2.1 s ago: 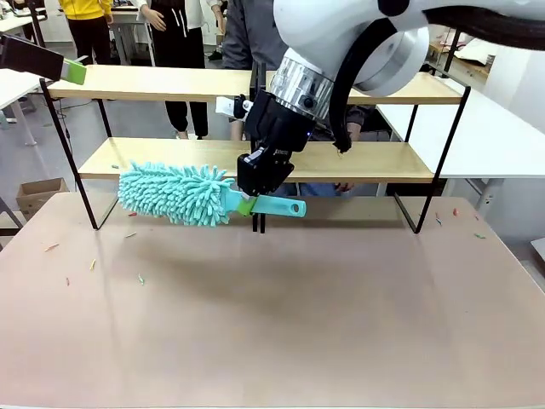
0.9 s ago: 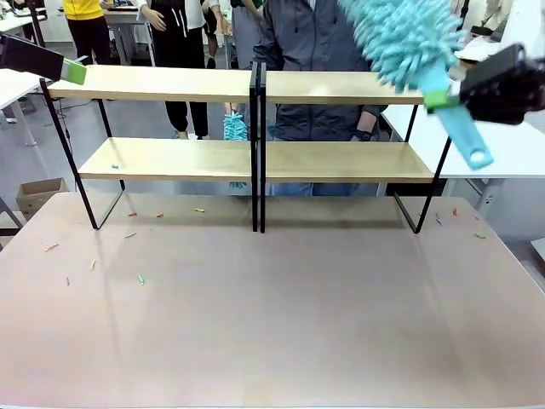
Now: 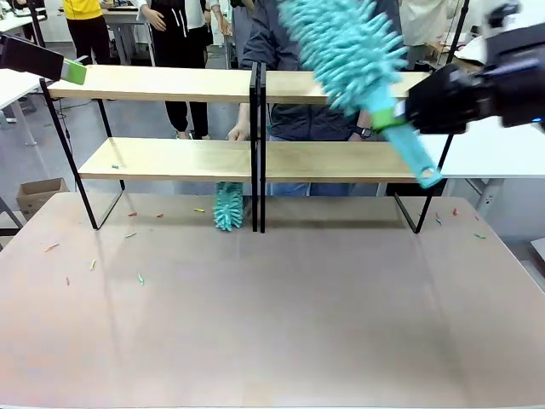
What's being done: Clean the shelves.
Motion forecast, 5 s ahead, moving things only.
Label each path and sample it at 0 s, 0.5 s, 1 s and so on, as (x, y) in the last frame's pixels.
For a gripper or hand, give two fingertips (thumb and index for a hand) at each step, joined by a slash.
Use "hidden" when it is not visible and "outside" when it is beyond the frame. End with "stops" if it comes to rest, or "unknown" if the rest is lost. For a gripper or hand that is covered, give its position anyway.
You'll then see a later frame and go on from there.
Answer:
turquoise microfiber duster: (362, 77) (277, 152) (224, 154) (179, 157) (162, 162) (163, 190) (199, 178) (274, 163) (426, 106) (498, 34) (530, 9)
turquoise microfiber duster: (232, 187) (194, 183) (163, 182) (134, 181) (116, 177) hidden hidden hidden hidden hidden hidden
blue paper clip: (115, 166) (115, 166) (115, 166) (115, 166) (115, 166) (87, 237) (82, 259) stops
yellow paper clip: (199, 210) hidden hidden hidden (106, 199) hidden (106, 199) stops
red paper clip: (132, 214) (132, 214) hidden hidden (95, 207) stops
hand on the left: (239, 141)/(229, 142) (218, 141)/(209, 145) (204, 138)/(194, 142) (190, 136)/(179, 139) (176, 136)/(165, 136) outside outside (248, 161)/(243, 166) (245, 189)/(238, 194) stops
hand on the right: (346, 154)/(342, 164) (346, 154)/(342, 164) (346, 154)/(342, 164) (345, 154)/(342, 164) (343, 154)/(339, 164) (344, 156)/(340, 165) (342, 164)/(341, 173) (342, 178)/(344, 187) (345, 183)/(347, 191) (344, 182)/(346, 190) (340, 176)/(337, 184)
robot's right gripper: (374, 128)/(371, 124) (320, 184)/(315, 183) (248, 189)/(243, 189) (198, 185)/(192, 184) (177, 191)/(171, 190) (171, 211)/(165, 211) (234, 173)/(229, 172) (332, 216)/(329, 214) (468, 179)/(469, 174) (511, 88)/(515, 80) outside

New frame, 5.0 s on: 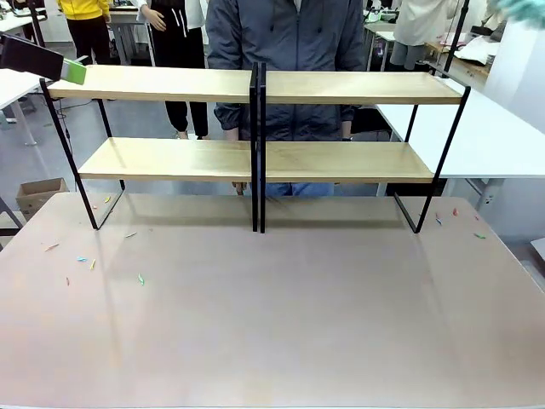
turquoise microfiber duster: (530, 9) hidden hidden hidden hidden (492, 55) (431, 203) (414, 239) (408, 257) (403, 285) (404, 285)
turquoise microfiber duster: hidden hidden (244, 189) hidden (274, 190) stops
hand on the left: (244, 187)/(239, 193) (244, 186)/(239, 192) (245, 186)/(240, 192) (253, 181)/(248, 188) (269, 169)/(265, 176) (274, 166)/(270, 173) stops
hand on the right: (340, 176)/(337, 184) (342, 173)/(341, 181) (343, 170)/(343, 179) (344, 173)/(342, 181) (350, 178)/(343, 186) (357, 180)/(349, 187) stops
robot's left gripper: (89, 79)/(40, 58) (89, 79)/(40, 58) (89, 79)/(41, 58) (89, 79)/(41, 58) (89, 79)/(41, 58) (66, 114)/(27, 111) (57, 193)/(47, 224) (102, 227)/(96, 264) (87, 214)/(79, 250) stops
robot's right gripper: outside outside outside outside outside outside (523, 255)/(526, 258) (486, 271)/(487, 275) (479, 254)/(486, 277) (523, 211)/(519, 214) (519, 281)/(499, 249)

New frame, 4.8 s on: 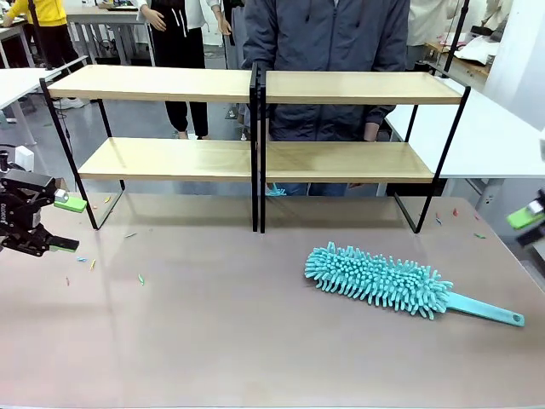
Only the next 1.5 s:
robot's right gripper: (521, 246)/(512, 227) (526, 290)/(506, 248) (518, 288)/(496, 251) (518, 288)/(496, 251)

